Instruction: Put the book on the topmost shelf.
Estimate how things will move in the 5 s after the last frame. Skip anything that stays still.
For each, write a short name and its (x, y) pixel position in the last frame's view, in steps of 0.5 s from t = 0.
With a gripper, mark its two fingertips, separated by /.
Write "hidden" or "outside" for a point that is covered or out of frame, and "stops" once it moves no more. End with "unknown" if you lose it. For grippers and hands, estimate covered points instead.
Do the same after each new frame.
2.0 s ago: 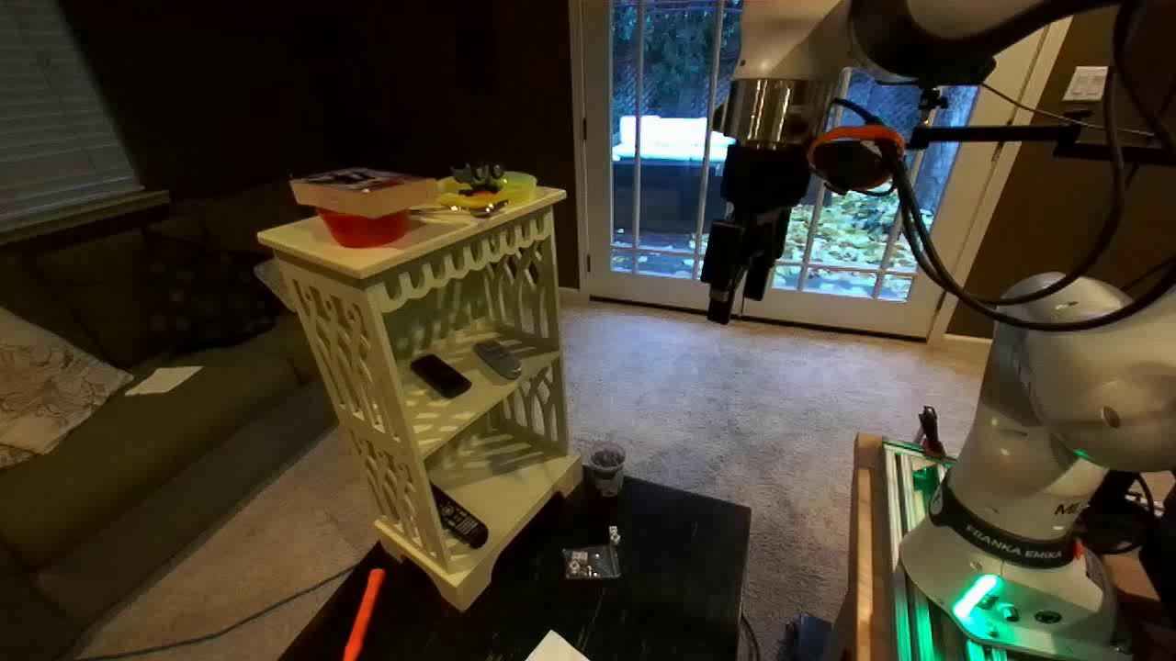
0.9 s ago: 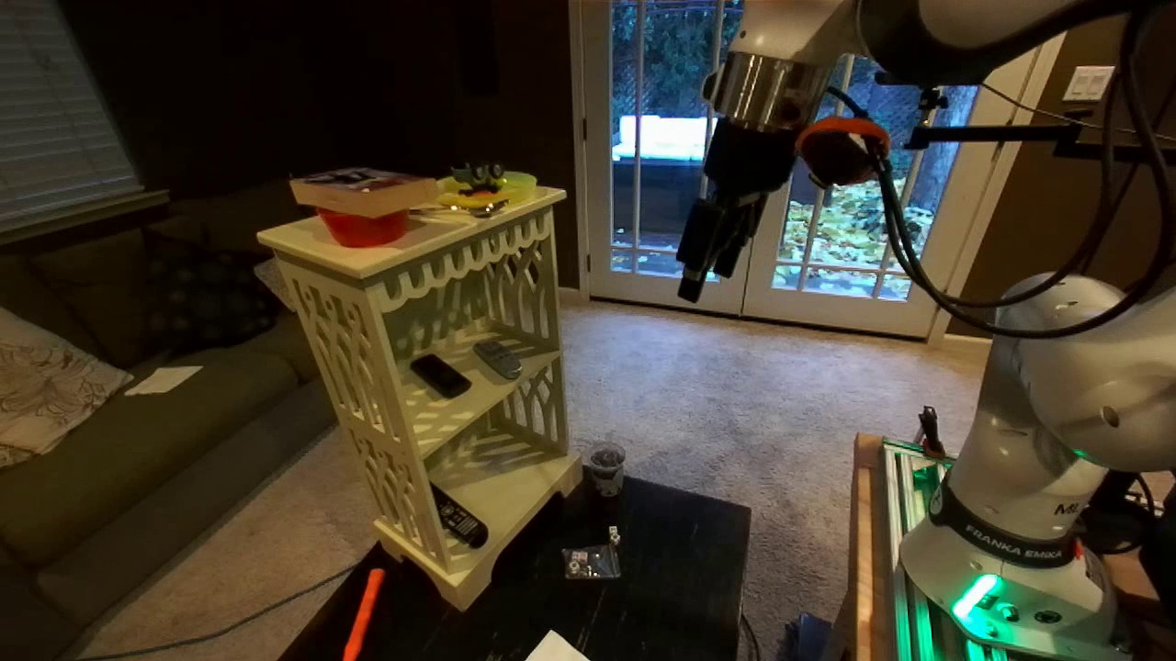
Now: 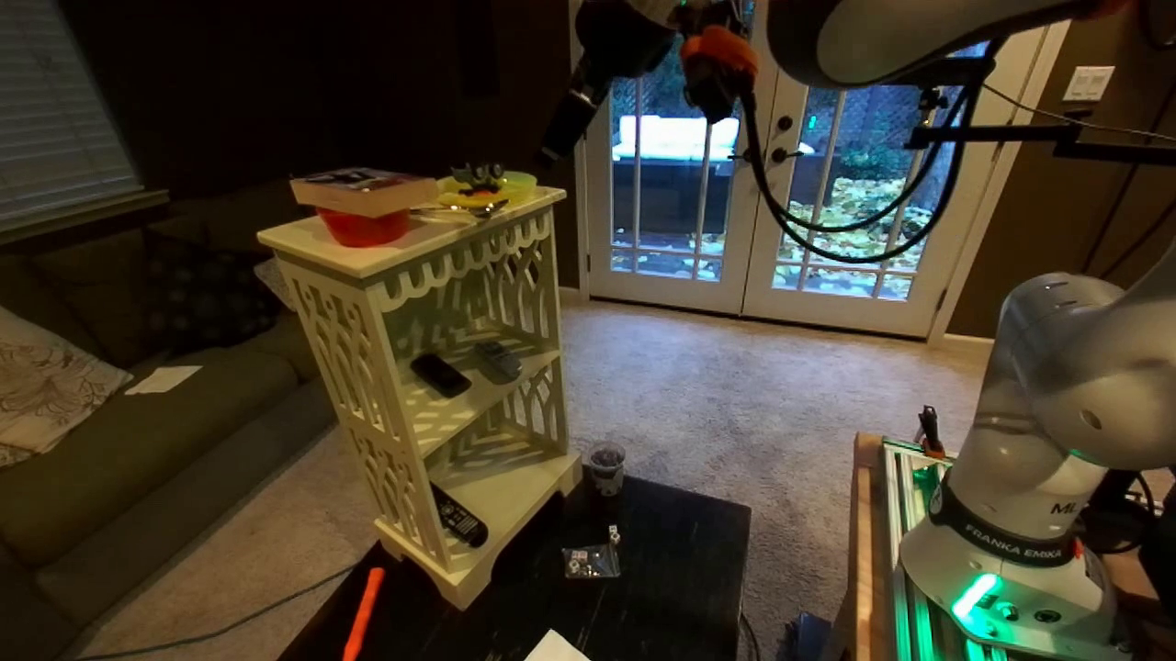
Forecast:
gripper: (569, 111)/(543, 160) (537, 99)/(517, 156) (481, 102)/(477, 175) (440, 101)/(459, 179) (431, 91)/(451, 170) (424, 148)/(451, 217) (403, 162)/(428, 229) (400, 146)/(421, 213) (403, 148)/(422, 212) (399, 165)/(416, 221) (396, 181)/(402, 203)

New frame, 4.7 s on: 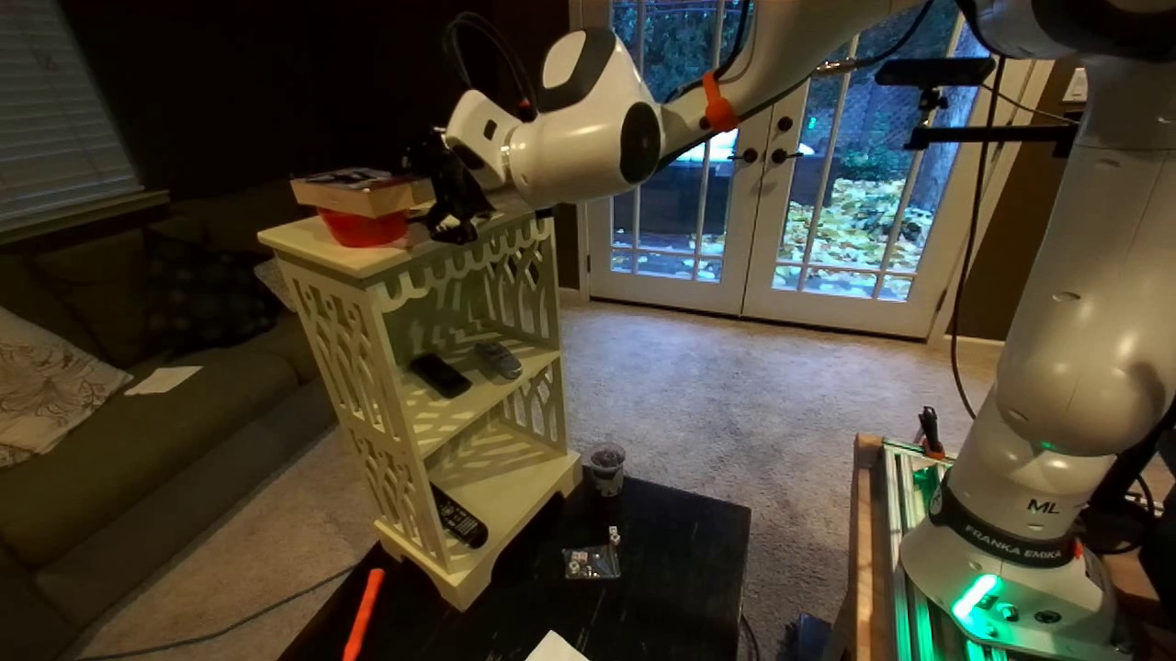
thick paperback book: (364, 191) (355, 171) (345, 150) (311, 117) (203, 55) (323, 190) (508, 359) (569, 402) (555, 397) (541, 392) (529, 367)
gripper: (397, 175)/(410, 219) (395, 180)/(401, 201) (392, 169)/(397, 190) (369, 128)/(370, 152) (291, 36)/(297, 71) (410, 170)/(424, 193) (566, 342)/(581, 355) (603, 371)/(615, 382) (601, 381)/(611, 391) (572, 386)/(577, 393) (565, 360)/(565, 367)

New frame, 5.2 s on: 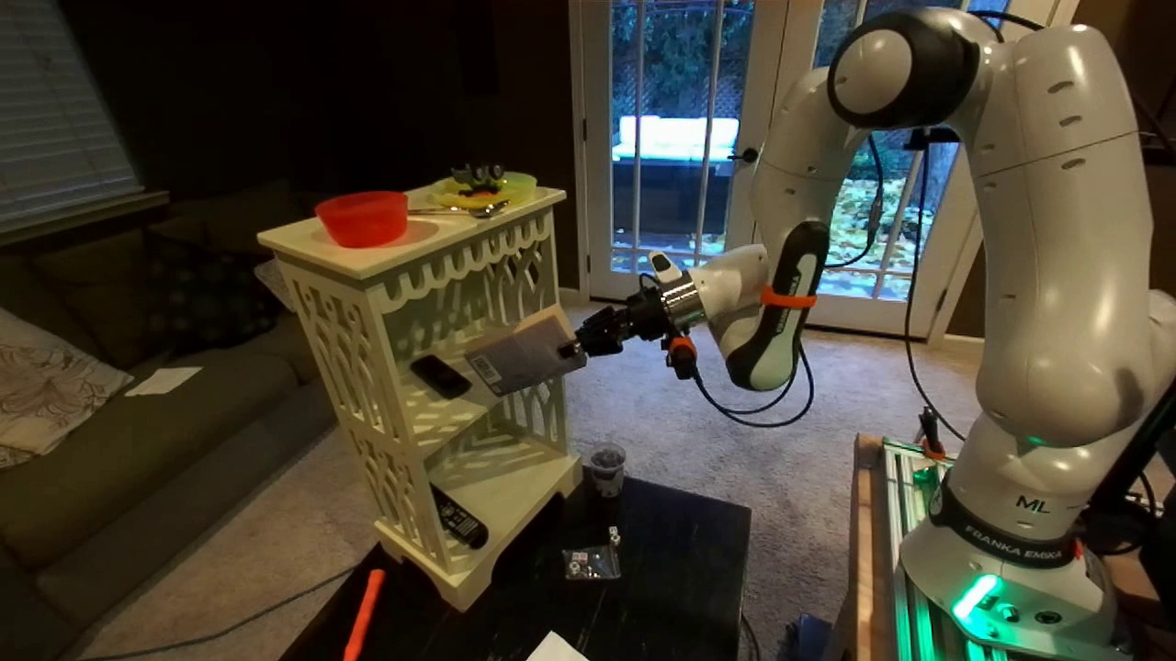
thick paperback book: (526, 351) (518, 329) (518, 327) (522, 319) (526, 312) (523, 315) (516, 325) stops
gripper: (562, 347)/(561, 354) (552, 329)/(547, 337) (551, 327)/(545, 334) (553, 295)/(545, 300) (555, 306)/(547, 311) (557, 319)/(549, 325) (541, 328)/(532, 333) (530, 324)/(521, 329) (531, 326)/(518, 332) (541, 335)/(514, 348) (563, 330)/(536, 348)

